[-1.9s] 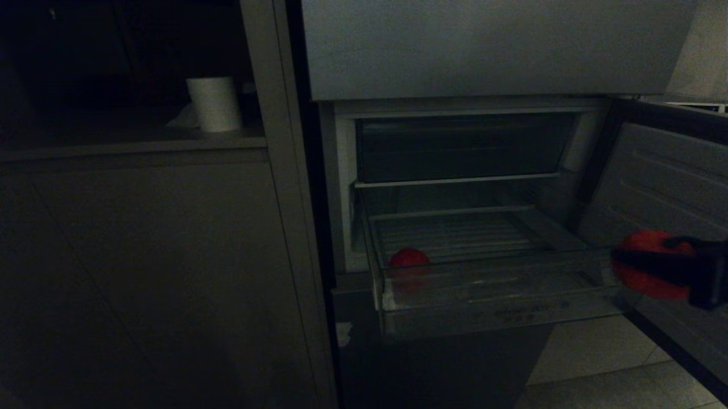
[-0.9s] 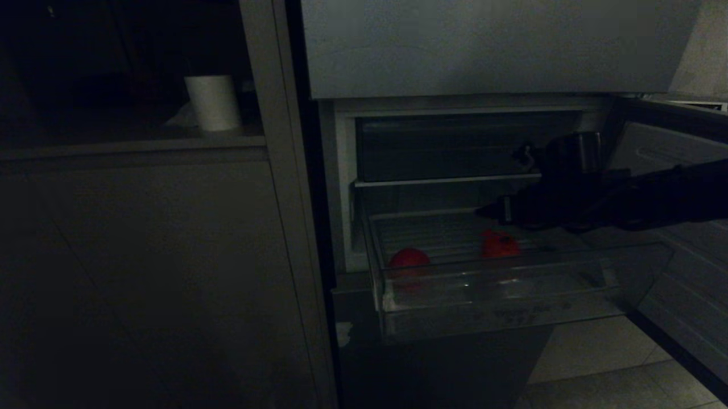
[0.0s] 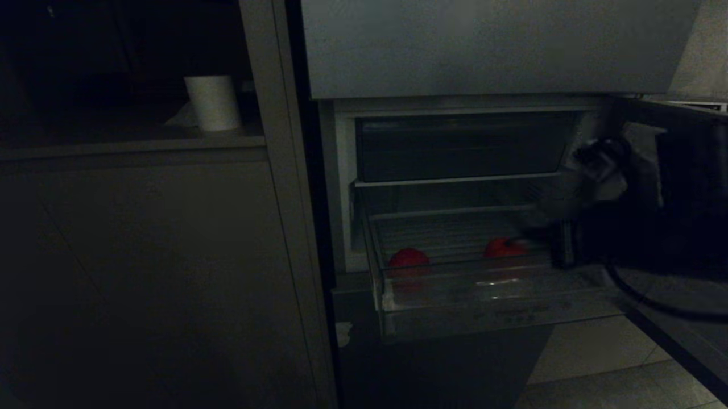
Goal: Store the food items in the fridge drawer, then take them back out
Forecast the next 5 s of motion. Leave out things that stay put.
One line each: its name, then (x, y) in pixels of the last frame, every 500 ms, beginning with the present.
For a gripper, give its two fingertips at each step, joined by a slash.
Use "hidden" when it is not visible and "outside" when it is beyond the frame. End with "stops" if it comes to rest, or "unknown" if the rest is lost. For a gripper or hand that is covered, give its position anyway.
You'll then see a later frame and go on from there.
orange-red fruit with dark stem: (506, 257) (505, 256) (491, 241) (465, 214) (458, 204) stops
round red fruit: (409, 269) (409, 268) (403, 253) (390, 220) (386, 209) stops
clear plastic fridge drawer: (491, 266) (490, 264) (475, 243) (461, 219) (455, 212) stops
right gripper: (519, 234)/(524, 232) (540, 306)/(545, 303) (483, 256)/(488, 253) (456, 229)/(460, 227) (447, 219)/(451, 217) (471, 248)/(476, 245) (537, 299)/(542, 297) outside outside outside outside

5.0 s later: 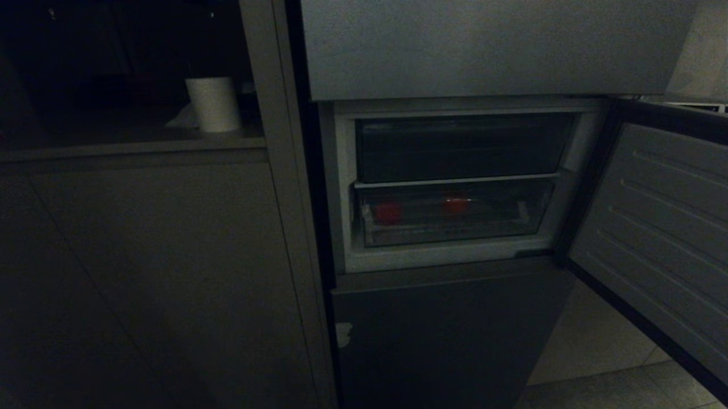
orange-red fruit with dark stem: (457, 202) (456, 202) (437, 202) (351, 203) (276, 209) (249, 212) (250, 212) (260, 201) (267, 195) stops
round red fruit: (388, 211) (387, 211) (369, 211) (279, 223) (196, 241) (164, 250) (165, 250) (186, 233) (199, 223) stops
clear plastic fridge drawer: (454, 210) (453, 210) (433, 210) (340, 215) (258, 225) (228, 229) (229, 229) (242, 216) (250, 208) stops
gray fridge door with white tape: (665, 233) (665, 233) (653, 231) (603, 226) (545, 217) (521, 212) (522, 212) (507, 201) (496, 193) stops

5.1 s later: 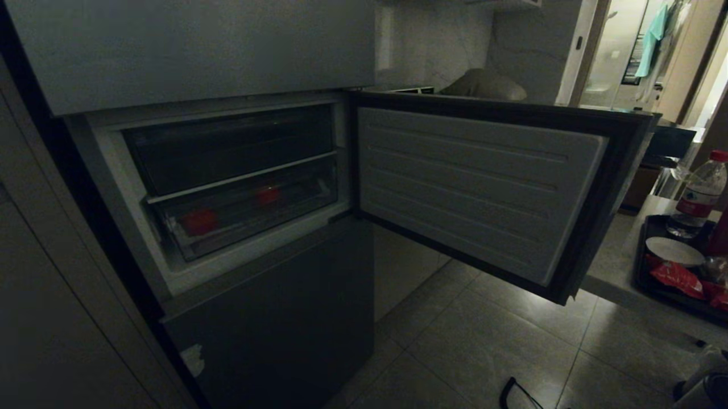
gray fridge door with white tape: (495, 192) (495, 192) (495, 192) (495, 192) (485, 209) (426, 228) (338, 233) (271, 221) (257, 209) stops
right gripper: outside outside (654, 153)/(659, 150) (631, 170)/(635, 167) (602, 212)/(606, 209) (552, 190)/(557, 187) (406, 183)/(410, 180) (297, 196)/(301, 194) (278, 194)/(282, 191) (279, 188)/(284, 186) (281, 188)/(285, 186)

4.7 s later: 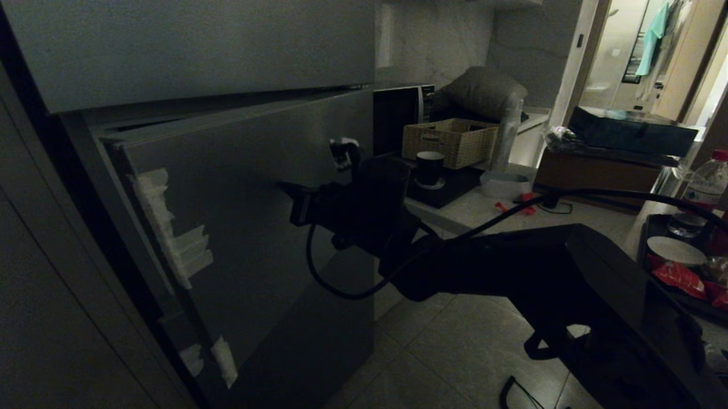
gray fridge door with white tape: (260, 211) (260, 211) (260, 211) (258, 210) (245, 201) (231, 192) stops
left gripper: outside outside (175, 337)/(179, 345) (194, 282)/(197, 288) (175, 218)/(179, 224) (133, 190)/(137, 196) (115, 174)/(118, 180) (105, 293)/(108, 300) outside outside outside
right gripper: (280, 185)/(284, 183) (282, 191)/(286, 188) (283, 194)/(287, 192) (285, 196)/(289, 194) (287, 205)/(291, 202) (324, 207)/(329, 204) (400, 194)/(406, 191) outside outside outside outside

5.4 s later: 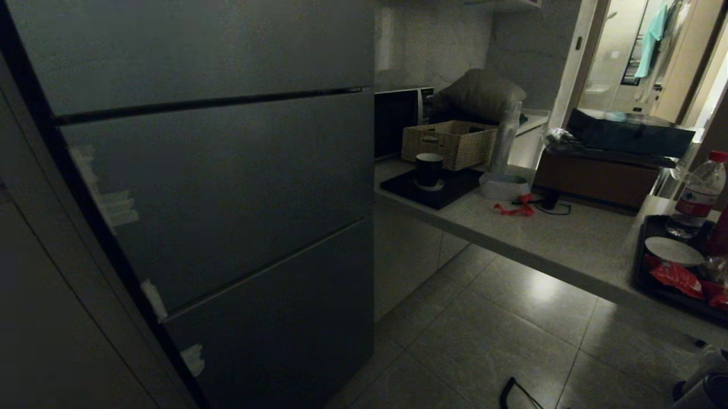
gray fridge door with white tape: (227, 189) (227, 189) (227, 189) (227, 189) (227, 189) (227, 189) (227, 189) (230, 191) (237, 196) (246, 203) (322, 234)
left gripper: outside outside outside (20, 169)/(22, 173) (73, 180)/(76, 185) (71, 177)/(75, 182) (67, 172)/(70, 178) (77, 178)/(80, 184) (95, 195)/(98, 203) (114, 210)/(118, 218) (63, 255)/(68, 264)

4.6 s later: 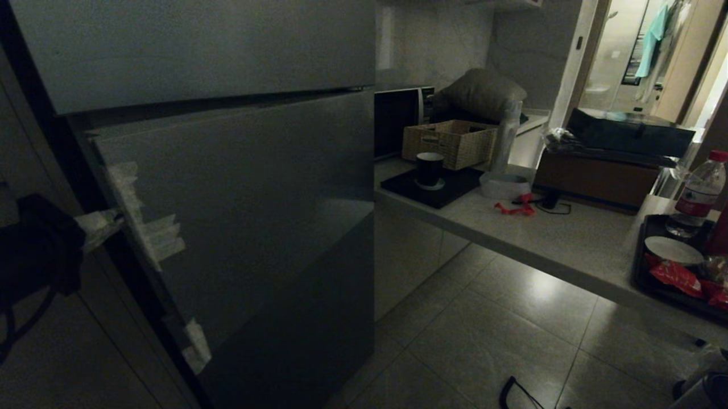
orange-red fruit with dark stem: hidden (267, 194) (267, 194) (267, 194) (267, 194) (267, 194) (277, 193) (322, 189) (409, 184) (505, 194) (582, 206)
round red fruit: hidden (200, 222) (200, 222) (200, 222) (200, 222) (200, 222) (211, 218) (260, 208) (353, 197) (440, 198) (507, 205)
clear plastic fridge drawer: hidden (250, 207) (250, 207) (250, 207) (250, 207) (250, 207) (261, 205) (310, 199) (406, 193) (508, 202) (591, 214)
gray fridge door with white tape: (248, 204) (344, 237) (488, 211) (491, 208) (494, 205) (495, 205) (504, 208) (551, 214) (635, 222) (691, 242) (724, 264)
left gripper: (118, 212)/(122, 222) (53, 262)/(59, 272) outside outside outside outside outside outside outside outside outside

